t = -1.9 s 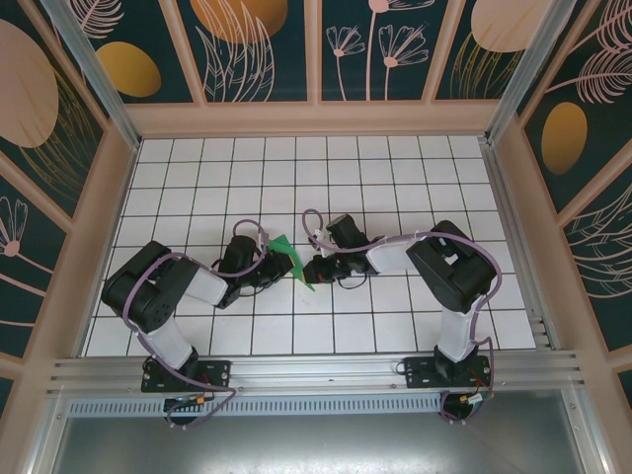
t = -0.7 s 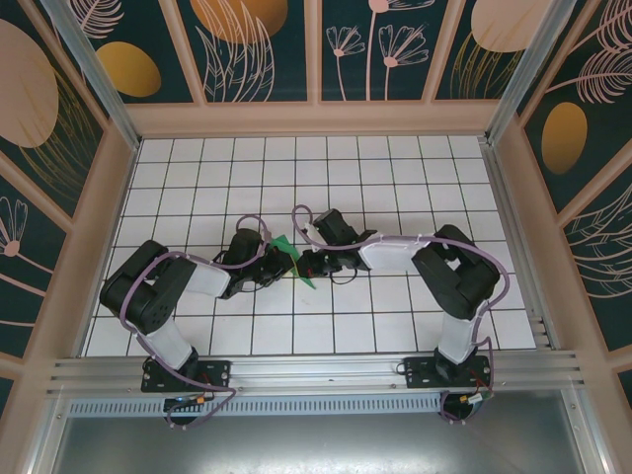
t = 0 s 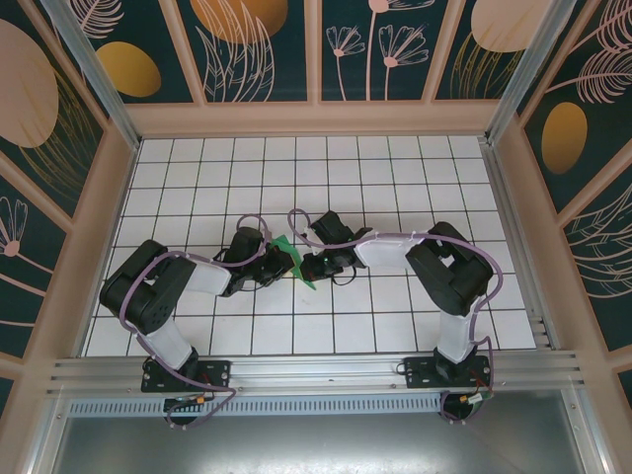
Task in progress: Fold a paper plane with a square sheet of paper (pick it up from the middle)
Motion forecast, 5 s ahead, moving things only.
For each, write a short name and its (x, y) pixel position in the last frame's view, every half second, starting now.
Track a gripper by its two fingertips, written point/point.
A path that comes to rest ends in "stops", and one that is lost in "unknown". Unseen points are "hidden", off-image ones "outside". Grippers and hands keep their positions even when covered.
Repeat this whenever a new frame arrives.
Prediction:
robot's right gripper: (304, 276)/(304, 276) (298, 274)/(298, 274) (301, 277)/(301, 277) (307, 283)/(307, 283) (323, 290)/(323, 290) (302, 267)/(302, 267) (303, 276)/(304, 276) (317, 287)/(317, 287) (303, 273)/(304, 273) (303, 275)/(304, 275) (300, 279)/(300, 279)

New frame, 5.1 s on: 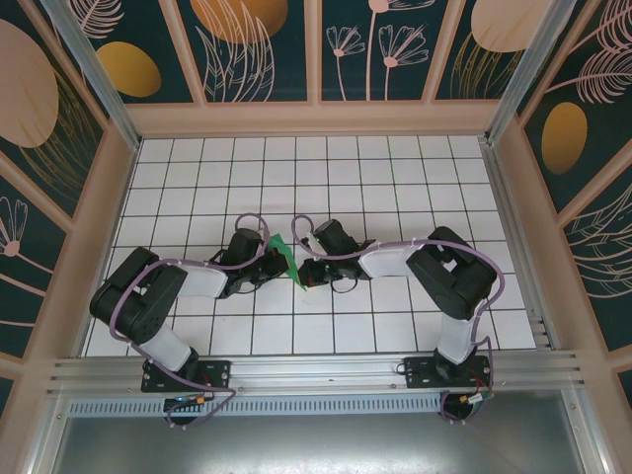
robot's left gripper: (287, 265)/(288, 265) (288, 266)/(289, 266) (285, 260)/(289, 258) (275, 239)/(279, 237) (285, 260)/(287, 259) (290, 255)/(292, 254) (286, 255)/(288, 254) (284, 254)/(286, 253) (273, 249)/(276, 247) (262, 244)/(264, 242) (240, 234)/(244, 232)

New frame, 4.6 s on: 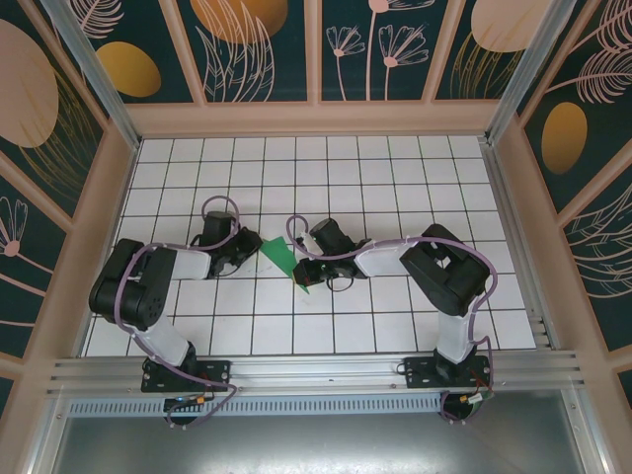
green paper plane: (283, 259) (283, 259) (283, 259) (282, 259) (281, 259) (283, 259) (283, 259) (283, 259) (284, 259) (286, 254) (304, 237)
robot's left gripper: (257, 243)/(259, 241) (246, 233)/(249, 231) (270, 244)/(271, 244) (255, 240)/(258, 239) (225, 227)/(238, 220) (236, 236)/(258, 223) (266, 253)/(291, 237) (272, 260)/(289, 249) (275, 262)/(285, 254) (280, 260)/(280, 259) (296, 233)/(296, 233)
robot's right gripper: (297, 280)/(298, 280) (297, 280)/(297, 280) (297, 280)/(297, 280) (297, 279)/(297, 279) (295, 278)/(296, 277) (317, 237)/(337, 237) (354, 230)/(382, 234) (359, 232)/(387, 237) (359, 233)/(386, 238) (359, 234)/(385, 240) (367, 231)/(393, 239)

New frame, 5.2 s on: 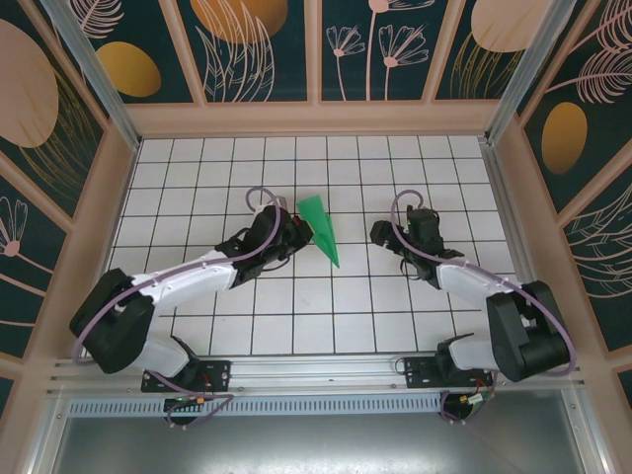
green paper plane: (318, 227) (339, 251) (332, 261) (332, 261) (332, 262) (332, 262) (335, 261) (339, 260) (341, 258) (336, 243) (329, 199)
robot's left gripper: (309, 230)/(309, 229) (328, 250)/(329, 250) (322, 262)/(322, 262) (322, 262)/(322, 262) (322, 262)/(323, 262) (323, 261)/(323, 261) (324, 262)/(324, 262) (307, 257)/(323, 250) (269, 251)/(296, 236) (257, 256)/(285, 241) (241, 260)/(269, 243)
robot's right gripper: (377, 229)/(402, 238) (364, 238)/(380, 242) (337, 268)/(345, 268) (333, 270)/(342, 270) (330, 278)/(340, 278) (333, 280)/(343, 280) (335, 273)/(343, 273) (347, 270)/(348, 270) (345, 269)/(349, 269) (341, 259)/(342, 259) (333, 208)/(334, 208)

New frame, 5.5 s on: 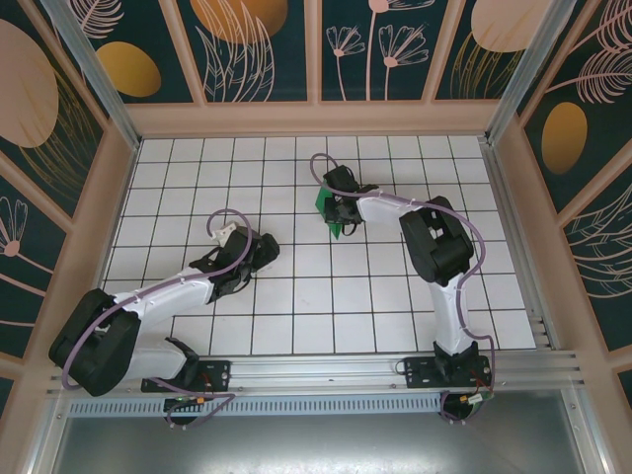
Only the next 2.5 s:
robot's left gripper: (241, 262)/(269, 245) (235, 238)/(264, 222) (190, 212)/(224, 194) (151, 235)/(186, 219) (163, 224)/(198, 216) (164, 221)/(199, 213)
robot's right gripper: (334, 215)/(338, 215) (330, 202)/(341, 203) (385, 162)/(418, 173) (446, 212)/(478, 227) (435, 211)/(468, 220) (430, 211)/(463, 218)

